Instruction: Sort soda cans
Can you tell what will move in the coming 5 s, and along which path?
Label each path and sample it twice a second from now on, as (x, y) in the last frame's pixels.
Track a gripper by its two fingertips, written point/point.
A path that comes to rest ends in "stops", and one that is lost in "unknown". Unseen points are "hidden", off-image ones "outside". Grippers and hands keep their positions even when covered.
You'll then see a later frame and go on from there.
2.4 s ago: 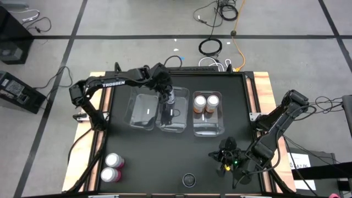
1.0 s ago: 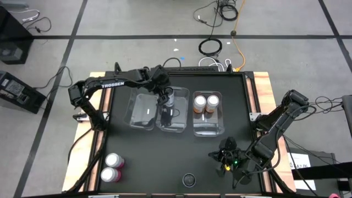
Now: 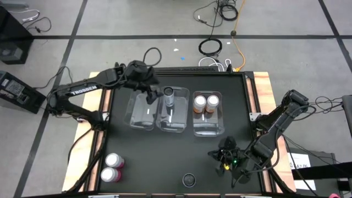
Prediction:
robot's left gripper: (160, 83)/(164, 95) (164, 92)/(166, 104) (166, 108)/(165, 122) (160, 120)/(161, 134) (159, 124)/(158, 138) (158, 126)/(155, 141) stops
robot's right gripper: (208, 153)/(208, 153) (207, 152)/(207, 152) (207, 152)/(207, 152) (207, 152)/(207, 152) (207, 155)/(207, 155) (206, 150)/(206, 149) (203, 148)/(206, 140) (202, 151)/(206, 138) (203, 156)/(207, 142) (202, 157)/(206, 143) (194, 160)/(195, 142)

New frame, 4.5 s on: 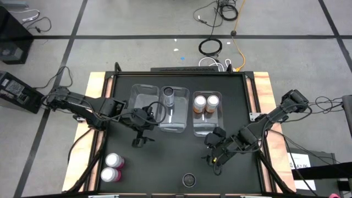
robot's left gripper: (158, 126)/(155, 141) (159, 126)/(155, 141) (159, 126)/(156, 141) (159, 126)/(155, 141) (159, 126)/(155, 141) (158, 126)/(154, 141) (158, 126)/(154, 141) (155, 126)/(151, 140) (151, 123)/(147, 137) (150, 126)/(144, 140) (146, 127)/(140, 141)
robot's right gripper: (202, 157)/(206, 143) (194, 160)/(195, 142) (188, 172)/(187, 153) (187, 183)/(190, 164) (184, 186)/(189, 169) (186, 188)/(191, 171) (186, 187)/(190, 170) (187, 183)/(189, 172) (186, 183)/(188, 172) (180, 176)/(184, 165) (178, 157)/(182, 146)

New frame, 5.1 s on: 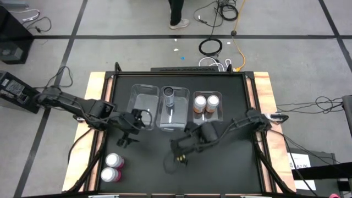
silver can with dark top: hidden (180, 120) (181, 110) (181, 102) (181, 100) stops
robot's left gripper: (146, 128)/(140, 142) (146, 125)/(140, 139) (148, 119)/(144, 134) (148, 117)/(145, 132) (148, 117)/(145, 132) (148, 117)/(145, 132) (148, 117)/(145, 132) (148, 117)/(145, 132) (150, 117)/(148, 132) (151, 117)/(149, 133) (152, 119)/(149, 135)
robot's right gripper: (177, 152)/(181, 141) (178, 119)/(182, 109) (179, 100)/(182, 91) (178, 98)/(179, 89) (178, 101)/(180, 92) (179, 100)/(181, 91) (179, 101)/(182, 91) (180, 98)/(183, 88) (182, 98)/(186, 88) (179, 119)/(183, 107) (180, 133)/(187, 122)

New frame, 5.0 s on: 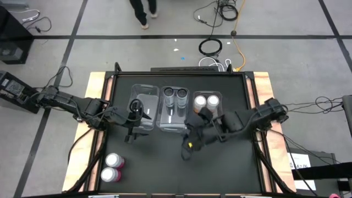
robot's left gripper: (152, 119)/(149, 135) (151, 122)/(148, 137) (151, 122)/(149, 137) (142, 126)/(143, 139) (121, 132)/(129, 141) (111, 149)/(122, 157) (109, 156)/(120, 162) (109, 156)/(121, 163) (105, 155)/(117, 162) (107, 155)/(118, 162) (109, 156)/(120, 163)
robot's right gripper: (180, 133)/(187, 122) (190, 160)/(194, 153) (198, 157)/(198, 157) (202, 151)/(202, 151) (199, 148)/(199, 148) (197, 145)/(197, 145) stops

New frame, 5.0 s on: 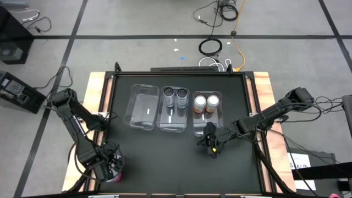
pink bottle with white cap: (115, 161) (115, 161) (115, 159) (116, 157) (117, 154) (123, 145) (131, 132) (137, 118) (140, 105) (145, 98) (151, 97)
robot's left gripper: (109, 156)/(120, 163) (108, 158)/(119, 165) (108, 157)/(119, 164) (110, 158)/(119, 164) (111, 153)/(121, 159) (116, 142)/(126, 146) (121, 132)/(130, 134) (130, 114)/(137, 117) (133, 101)/(141, 106) (140, 92)/(145, 100) (147, 92)/(152, 100)

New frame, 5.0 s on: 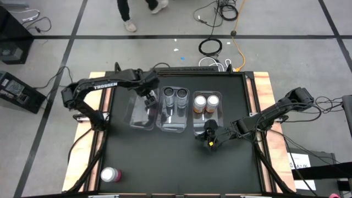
robot's left gripper: (147, 92)/(152, 100) (149, 93)/(154, 102) (150, 92)/(155, 101) (150, 93)/(156, 101) (150, 92)/(156, 101) (146, 93)/(152, 103) (136, 88)/(143, 99) (127, 101)/(132, 111) (129, 125)/(134, 136) (114, 144)/(123, 154) (103, 162)/(112, 172)

